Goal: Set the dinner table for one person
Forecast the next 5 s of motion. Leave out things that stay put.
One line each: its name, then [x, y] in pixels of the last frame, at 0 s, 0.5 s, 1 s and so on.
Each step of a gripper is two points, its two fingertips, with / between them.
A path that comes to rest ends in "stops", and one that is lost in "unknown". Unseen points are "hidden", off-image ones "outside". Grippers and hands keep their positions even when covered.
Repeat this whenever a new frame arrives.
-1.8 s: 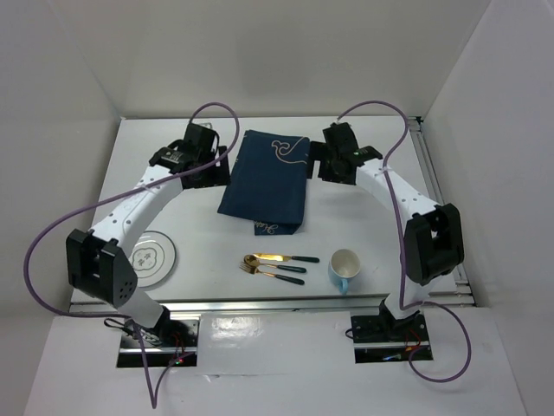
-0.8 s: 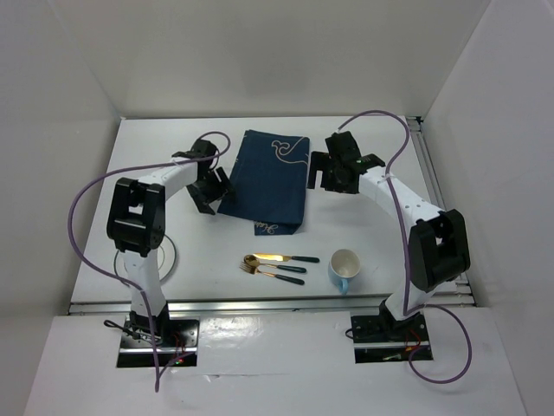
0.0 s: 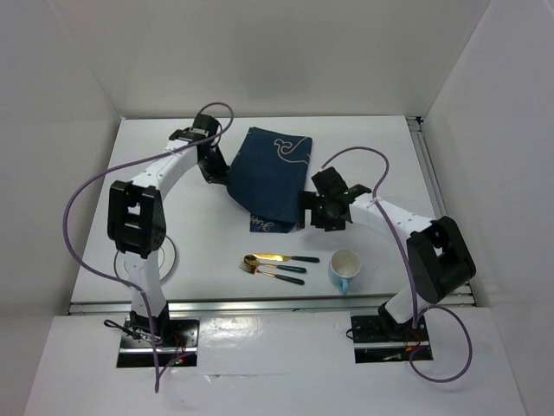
navy whale placemat: [271, 178] [274, 177] [277, 160] [273, 158] [261, 181] [255, 189] [250, 196] [247, 193] [248, 182] [263, 178] [272, 190]
robot's left gripper: [228, 183]/[228, 183] [237, 171]/[237, 171] [238, 153]/[238, 153] [216, 130]/[216, 130] [197, 182]/[197, 182] [169, 196]/[185, 186] [173, 206]/[191, 195] [186, 231]/[204, 221] [199, 217]/[215, 209] [215, 208]/[231, 201] [209, 215]/[225, 209]
robot's right gripper: [299, 227]/[325, 228] [280, 231]/[301, 232] [298, 211]/[298, 211] [318, 131]/[318, 131] [321, 199]/[340, 201] [299, 190]/[317, 191] [311, 202]/[331, 206] [315, 223]/[331, 227] [311, 185]/[311, 185] [313, 185]/[313, 185] [328, 202]/[351, 209]

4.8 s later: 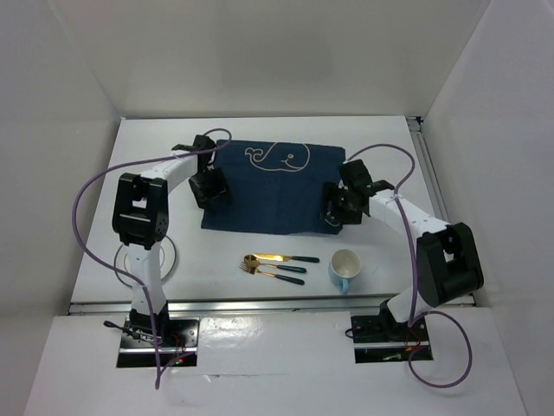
light blue mug: [345, 269] [345, 269] [345, 269] [345, 269] [345, 269] [345, 269] [345, 269] [345, 269] [345, 268] [347, 263] [337, 205]
robot's left gripper: [213, 211]/[229, 204] [204, 220]/[221, 213] [204, 216]/[221, 210] [203, 223]/[220, 217] [204, 223]/[222, 217] [192, 196]/[214, 188] [191, 197]/[213, 189] stops
robot's right gripper: [320, 217]/[341, 221] [328, 181]/[336, 184] [323, 210]/[325, 211] [325, 219]/[327, 220] [321, 203]/[337, 209] [351, 205]/[376, 217] [355, 247]/[376, 263] [355, 253]/[371, 265] [352, 264]/[362, 270] [357, 269]/[358, 269] [356, 209]/[357, 209]

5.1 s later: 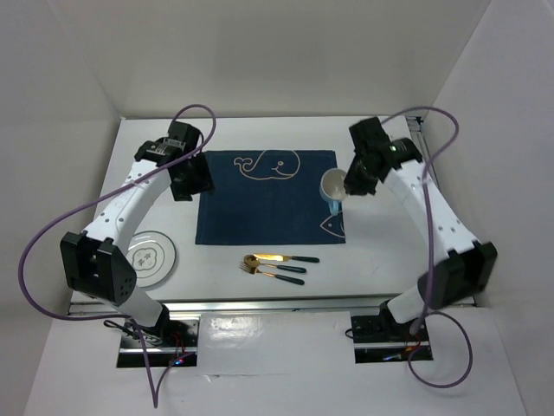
light blue mug: [334, 188] [314, 163] [318, 160] [320, 158] stops
white patterned plate: [145, 259] [145, 259] [145, 259] [145, 259] [145, 259] [145, 259] [144, 260] [139, 261] [184, 232] [230, 202] [264, 190]
robot's left gripper: [190, 198]/[210, 192] [187, 208]/[206, 202] [187, 218]/[207, 212] [184, 211]/[209, 203] [163, 192]/[187, 181] [166, 159]/[190, 146] [168, 164]/[193, 151] [167, 163]/[193, 150] [166, 159]/[192, 146] [165, 157]/[192, 145] [168, 167]/[194, 155]
robot's right gripper: [349, 191]/[350, 192] [327, 162]/[328, 162] [331, 161]/[332, 162] [315, 148]/[338, 156] [289, 146]/[314, 151] [198, 246]/[218, 241] [162, 251]/[180, 248] [167, 261]/[168, 261] [183, 227]/[183, 227] [250, 200]/[250, 200] [287, 196]/[287, 196]

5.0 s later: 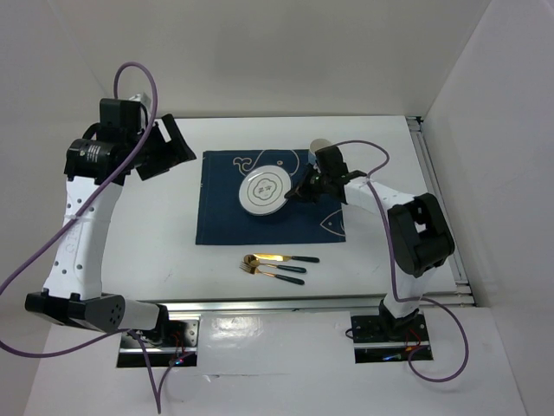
gold fork with dark handle: [272, 274] [272, 274] [272, 274] [272, 274] [270, 276] [263, 280] [258, 279] [256, 278] [254, 276] [245, 260] [222, 210]
robot's left gripper: [168, 167]/[194, 155] [173, 181]/[199, 170] [182, 215]/[208, 206] [181, 220]/[207, 213] [183, 242]/[210, 235] [184, 241]/[210, 234] [183, 238]/[209, 231] [181, 238]/[208, 231] [184, 224]/[210, 216] [183, 199]/[210, 191] [151, 168]/[180, 156]
robot's right gripper: [287, 196]/[287, 196] [280, 191]/[297, 206] [285, 197]/[307, 207] [294, 268]/[300, 266] [286, 286]/[299, 279] [283, 283]/[294, 276] [269, 280]/[280, 271] [267, 283]/[278, 273] [263, 284]/[267, 279] [256, 277]/[258, 274] [227, 218]/[230, 217]

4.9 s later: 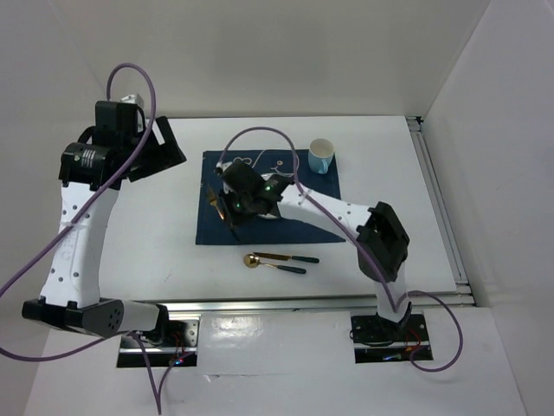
gold fork with dark handle: [222, 214] [222, 196] stops
gold spoon with dark handle: [274, 265] [274, 265] [274, 265] [274, 265] [274, 265] [274, 265] [273, 267] [277, 259] [312, 208] stops
robot's left gripper: [154, 168]/[183, 157] [149, 174]/[178, 162] [149, 175]/[179, 165] [171, 210]/[199, 202] [229, 254]/[255, 247] [219, 236]/[245, 224] [208, 230]/[233, 217] [205, 228]/[230, 215] [204, 227]/[229, 214] [206, 234]/[232, 224] [198, 214]/[227, 211]
robot's right gripper: [227, 225]/[230, 224] [220, 201]/[223, 201] [215, 201]/[228, 204] [241, 203]/[256, 204] [309, 222]/[326, 225] [289, 270]/[306, 262] [284, 276]/[296, 268] [280, 279]/[283, 276] [311, 224]/[316, 224] [305, 217]/[320, 219] [294, 254]/[309, 249]

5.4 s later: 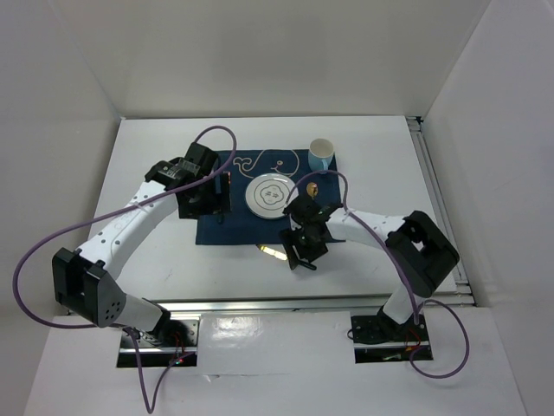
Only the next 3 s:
gold knife with dark handle: [287, 257] [283, 265] [291, 234] [316, 213] [329, 203] [319, 206] [319, 206]
robot's left gripper: [199, 217]/[227, 214] [199, 215]/[228, 211] [200, 210]/[229, 206] [202, 209]/[230, 204] [202, 210]/[230, 204] [202, 210]/[230, 204] [200, 203]/[228, 198]
robot's right gripper: [291, 267]/[308, 260] [292, 275]/[292, 275] [297, 250]/[299, 248] [328, 214]/[331, 214] [328, 214]/[332, 214] [325, 216]/[335, 217] [354, 180]/[382, 190]

